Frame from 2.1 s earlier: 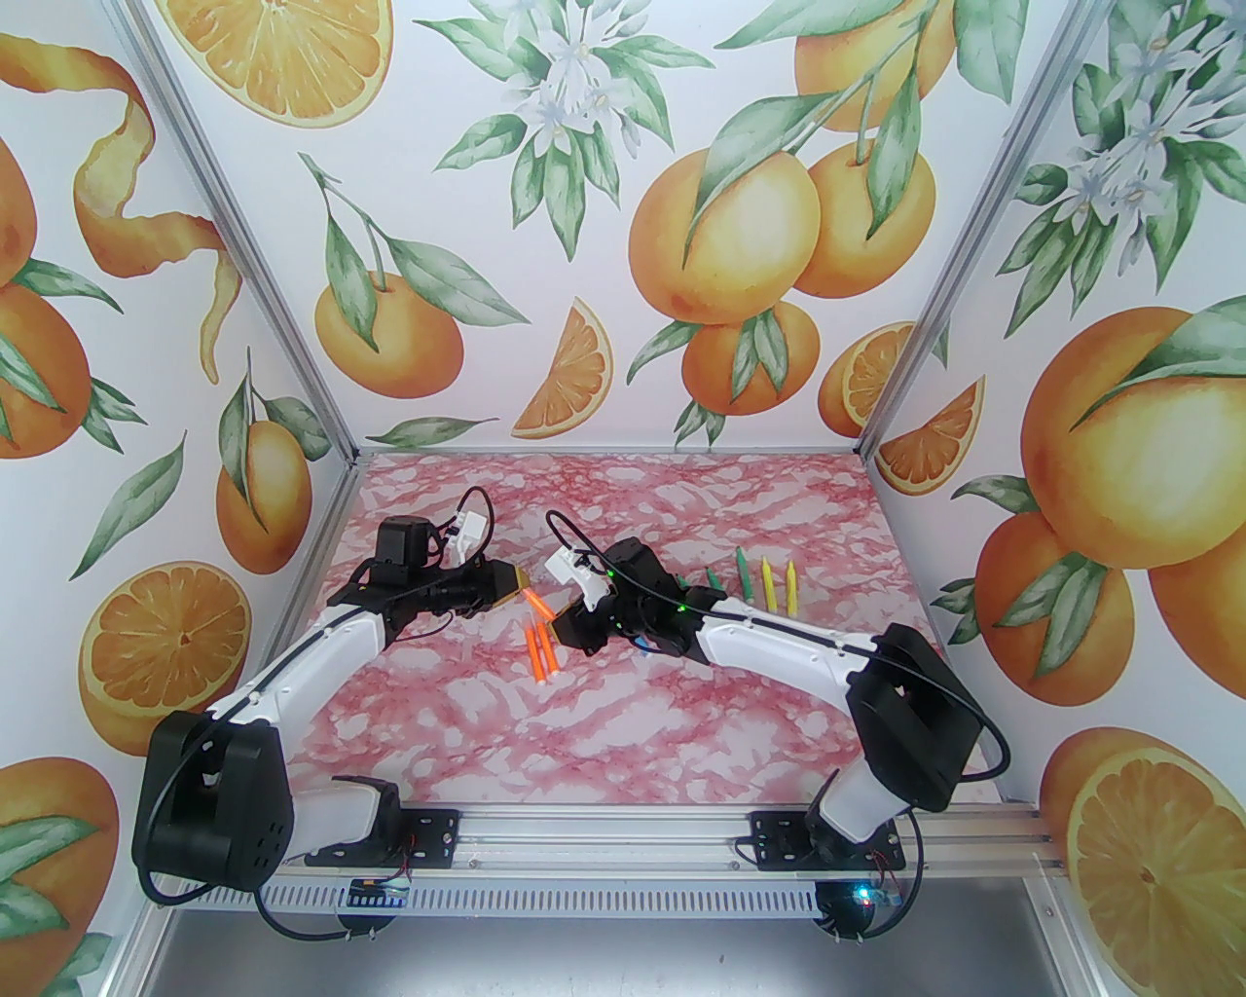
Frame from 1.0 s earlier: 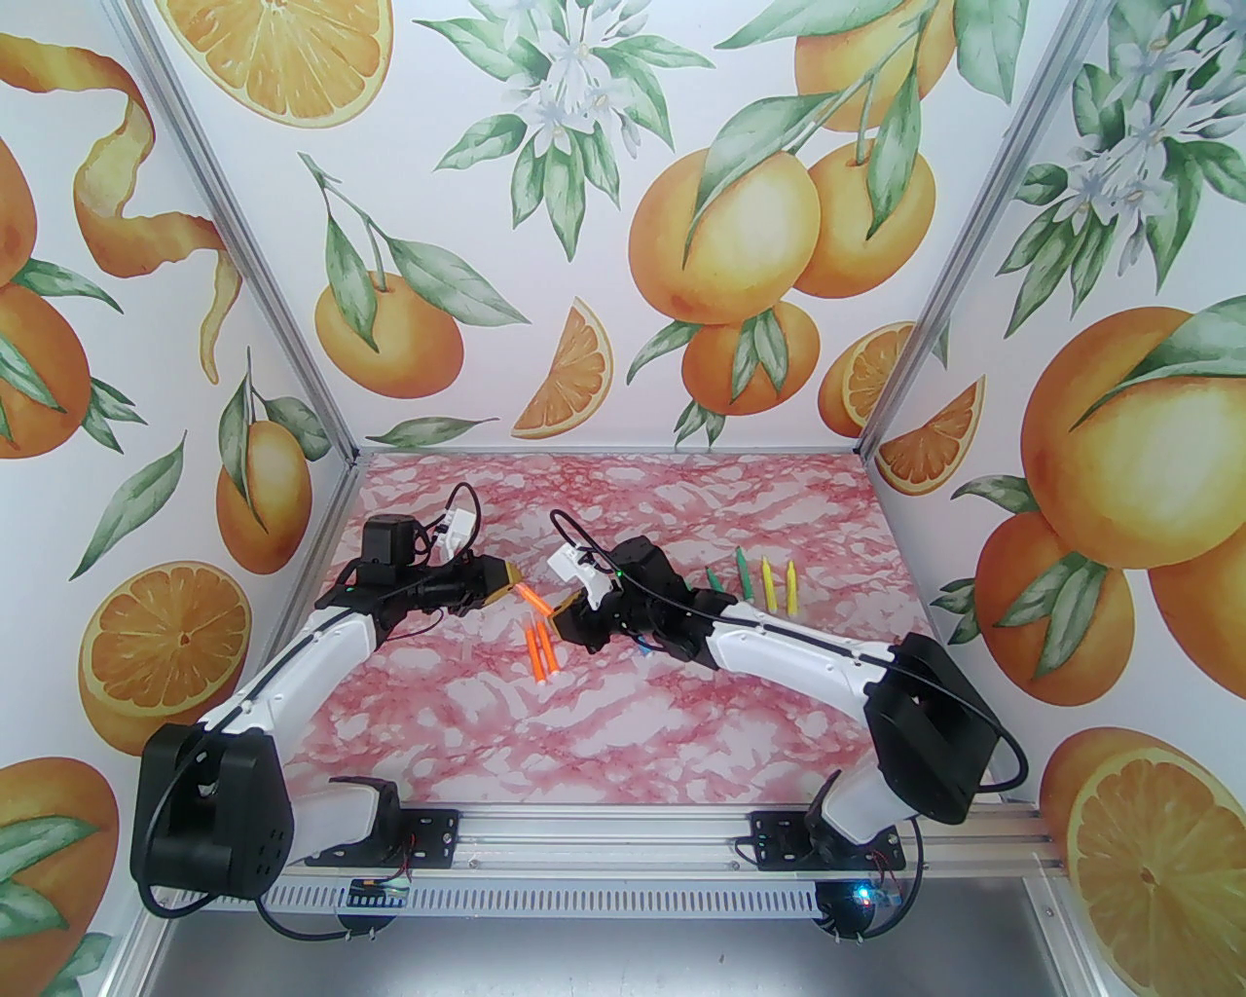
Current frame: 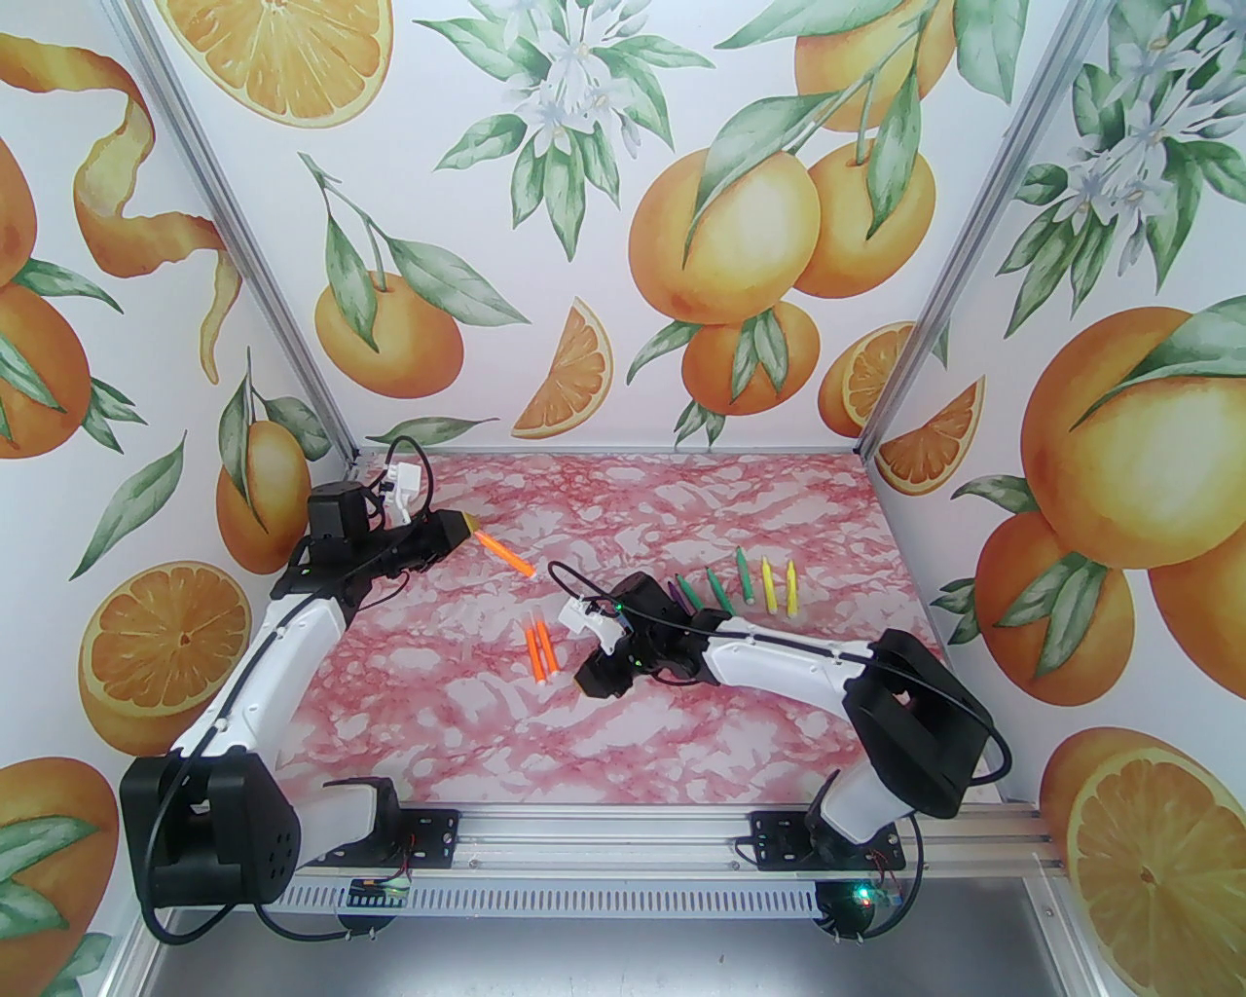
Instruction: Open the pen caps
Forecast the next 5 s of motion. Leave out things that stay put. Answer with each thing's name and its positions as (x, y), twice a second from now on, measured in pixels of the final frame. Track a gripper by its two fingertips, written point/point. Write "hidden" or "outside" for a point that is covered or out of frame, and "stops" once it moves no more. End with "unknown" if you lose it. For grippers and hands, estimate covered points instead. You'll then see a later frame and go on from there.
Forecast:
orange highlighter pen: (504, 553) (522, 598) (524, 600) (525, 600) (532, 612) (552, 637) (572, 628) (598, 621) (604, 627) (607, 634) (610, 638)
left gripper: (477, 520)/(475, 532) (498, 559)/(498, 572) (506, 563)/(506, 574) (508, 560)/(508, 573) (508, 560)/(508, 572) (489, 542)/(489, 549) (472, 560)/(472, 568) (465, 607)/(463, 615) (468, 623)/(463, 631) (469, 630)/(462, 637) (470, 632)/(459, 640)
right gripper: (578, 682)/(594, 666) (547, 631)/(567, 598) (528, 631)/(549, 602) (525, 626)/(540, 609) (535, 638)/(544, 628) (561, 664)/(568, 655) (580, 654)/(588, 647) (600, 645)/(609, 639) stops

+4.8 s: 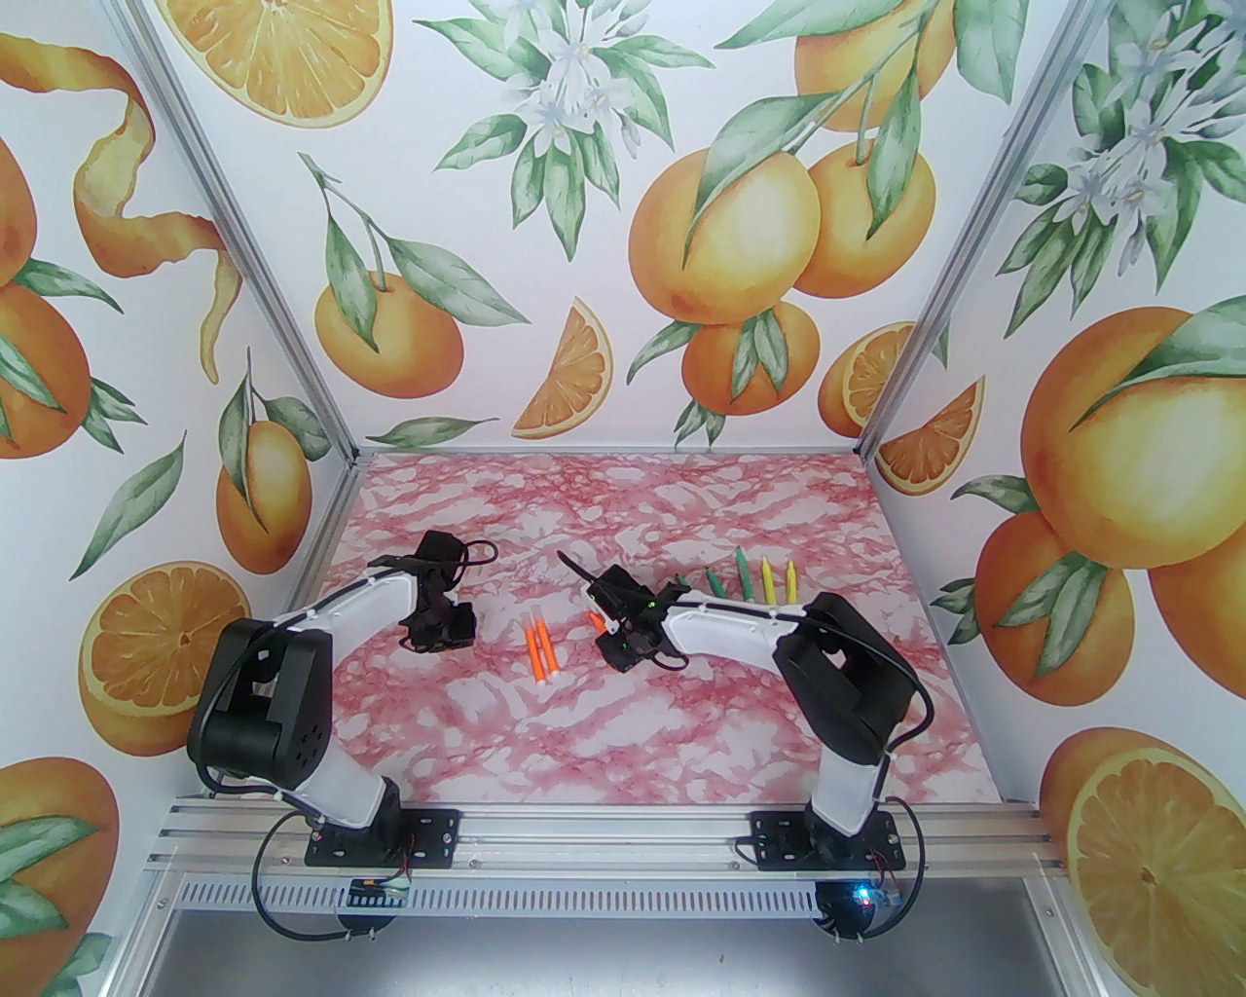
orange highlighter pen: (547, 645) (547, 645) (547, 645) (547, 645) (547, 645) (547, 645) (555, 639) (562, 634) (557, 633) (531, 639) (520, 643)
orange highlighter pen: (535, 652) (535, 652) (535, 652) (535, 652) (535, 652) (535, 652) (535, 652) (535, 652) (521, 658) (485, 671) (465, 678)
left gripper: (469, 633)/(461, 639) (471, 631)/(456, 641) (471, 630)/(456, 640) (471, 625)/(458, 639) (471, 584)/(467, 608) (460, 580)/(458, 606) (467, 578)/(463, 604) (474, 576)/(469, 603) (483, 576)/(477, 603) (492, 580)/(487, 606) (493, 585)/(487, 610)
right gripper: (605, 646)/(615, 641) (597, 648)/(617, 636) (580, 650)/(601, 637) (547, 658)/(567, 648) (532, 656)/(553, 650) (541, 652)/(553, 648) (552, 649)/(563, 643) (562, 645)/(572, 638) (565, 641)/(576, 632) (558, 637)/(571, 625) (544, 631)/(560, 623)

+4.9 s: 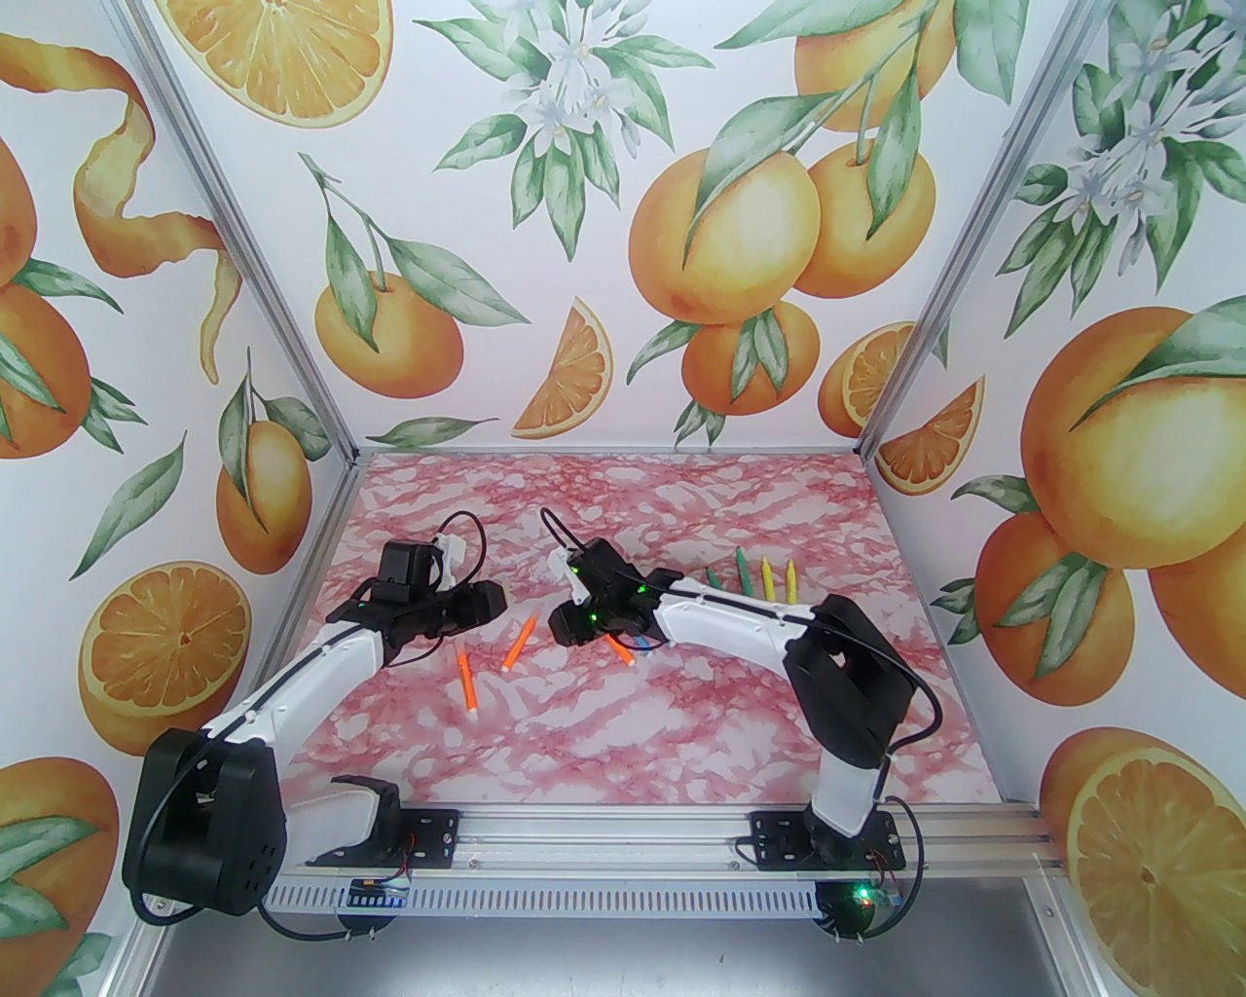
orange highlighter pen: (520, 643) (520, 643) (520, 643) hidden (557, 645) (561, 645) (563, 642) (561, 638) (542, 626) (530, 617) (530, 617)
left gripper: (502, 588)/(495, 613) (456, 574)/(454, 598) (452, 572)/(450, 596) (452, 572)/(450, 596) (452, 572)/(450, 596) (450, 572)/(448, 596) (451, 574)/(449, 597) (456, 573)/(453, 597) (480, 568)/(469, 597) (508, 574)/(489, 608) (516, 571)/(496, 606)
right gripper: (551, 631)/(567, 617) (514, 633)/(532, 648) (504, 641)/(526, 656) (525, 649)/(540, 656) (555, 652)/(564, 647) (555, 652)/(567, 646) (557, 649)/(569, 643) (557, 647)/(568, 641) (549, 648)/(556, 640) (539, 645)/(547, 635) (537, 645)/(545, 635)

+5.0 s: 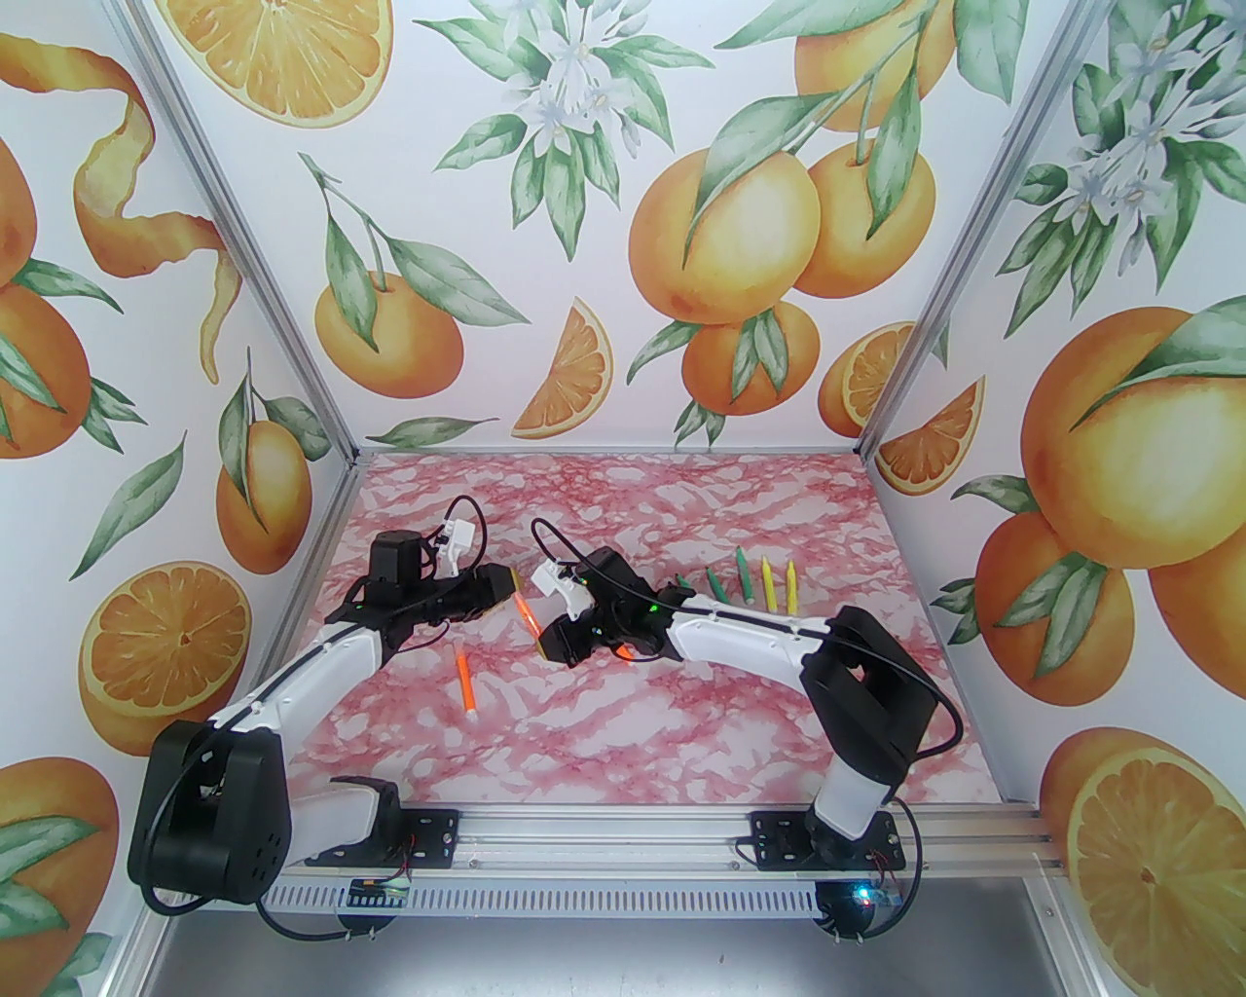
orange highlighter pen: (530, 617) (530, 617) (532, 615) (530, 615) (553, 627) (577, 638) (592, 637) (598, 634) (602, 636) stops
left gripper: (516, 571)/(496, 606) (525, 578)/(518, 597) (526, 578)/(524, 592) (526, 576)/(524, 590) (517, 572)/(515, 583) (508, 568)/(506, 576) (516, 605)/(510, 613) (518, 616)/(511, 623) (522, 624)/(508, 631) (521, 608)/(502, 623) (499, 594)/(487, 617)
right gripper: (537, 645)/(545, 635) (536, 643)/(543, 633) (533, 641)/(543, 631) (532, 637)/(541, 627) (554, 646)/(564, 638) (577, 656)/(587, 648) (588, 650)/(600, 645) (595, 648)/(606, 642) (599, 649)/(611, 641) (594, 652)/(611, 640) (580, 647)/(599, 634)

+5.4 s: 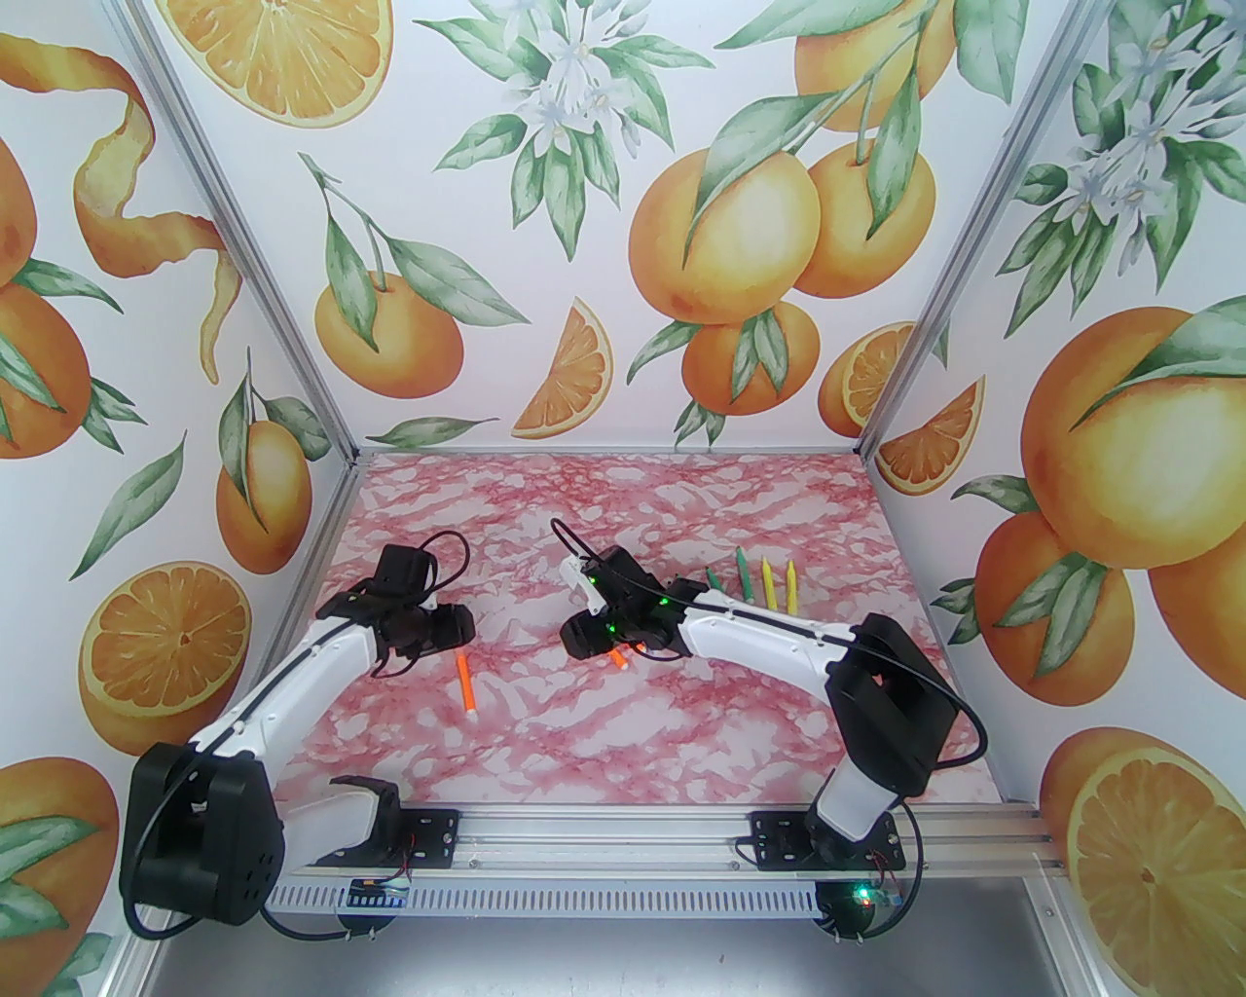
orange highlighter pen: (465, 678) (465, 678) (464, 678) (465, 674) (518, 653) (563, 641) (565, 641) (565, 641) hidden hidden (567, 640)
left gripper: (471, 617)/(460, 641) (471, 641)/(459, 657) (471, 666)/(458, 674) (473, 683)/(459, 686) (525, 659)/(512, 661) (571, 645)/(556, 648) (556, 623)/(536, 634) (498, 578)/(488, 599) (482, 582)/(475, 603) stops
right gripper: (565, 641)/(582, 625) (574, 636)/(591, 621) (585, 631)/(601, 616) (596, 627)/(611, 611) (612, 626)/(626, 605) (624, 626)/(638, 603) (603, 632)/(621, 620) (552, 644)/(576, 651) (549, 652)/(569, 653) (551, 656)/(565, 654) (558, 650)/(568, 644)

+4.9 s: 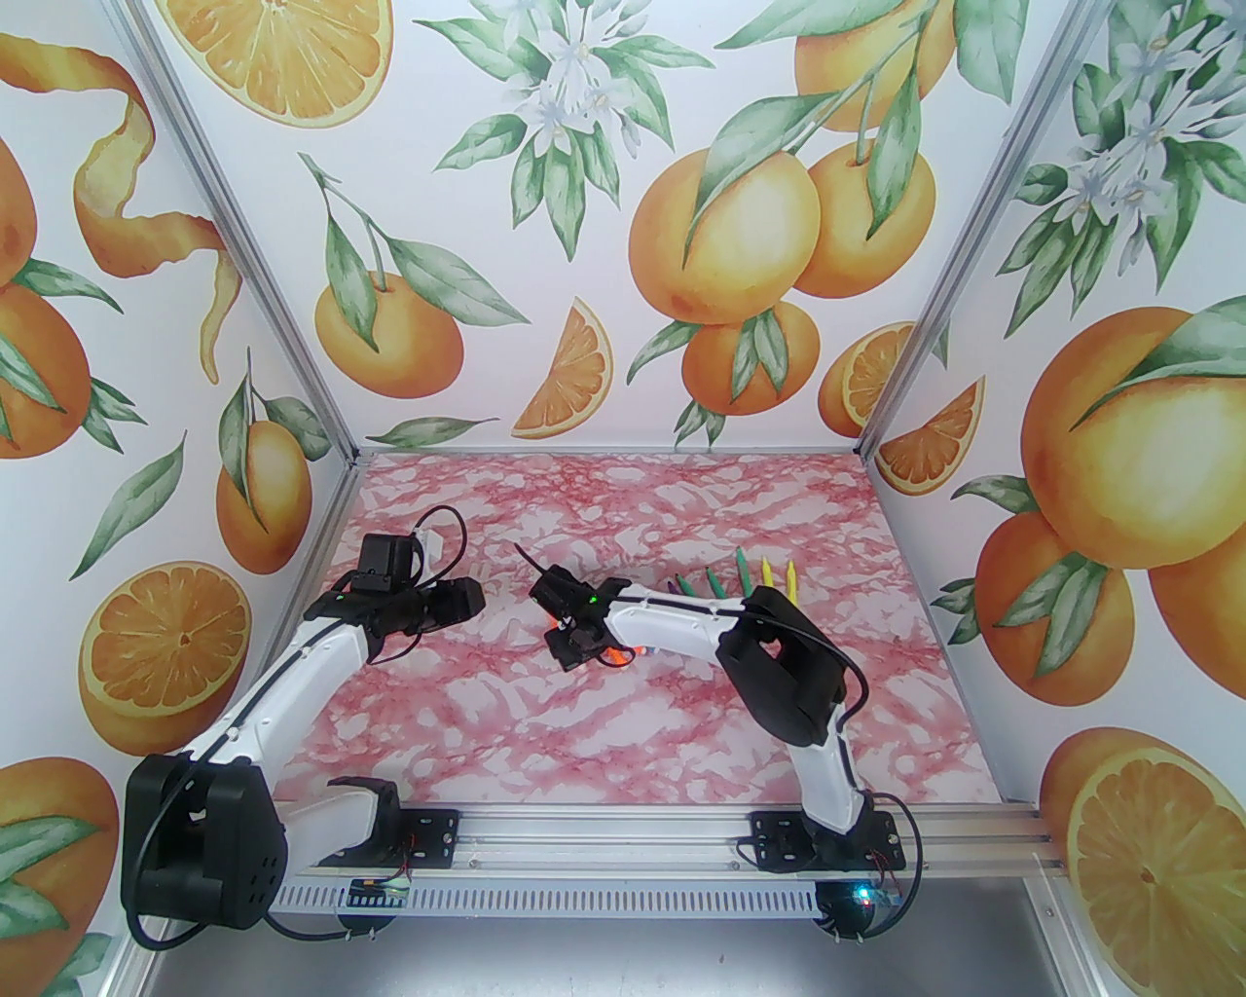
orange highlighter pen: (568, 641) (554, 633) (541, 628) (537, 627) (537, 626) (537, 624) (535, 621) (536, 622) (547, 636) (569, 658) (580, 639)
left gripper: (481, 588)/(473, 609) (501, 588)/(488, 615) (518, 585)/(495, 621) (525, 584)/(502, 619) (528, 583)/(517, 608) (532, 586)/(530, 601) (532, 585)/(530, 600) (532, 584)/(530, 599) (524, 577)/(522, 589) (504, 575)/(502, 584) (477, 623)/(475, 631)
right gripper: (559, 650)/(568, 645) (553, 649)/(563, 641) (545, 644)/(552, 636) (541, 643)/(549, 635) (541, 643)/(549, 635) (538, 643)/(547, 633) (533, 641)/(542, 631) (533, 641)/(543, 631) (546, 655)/(556, 645) (570, 677)/(580, 668) (576, 650)/(588, 645)

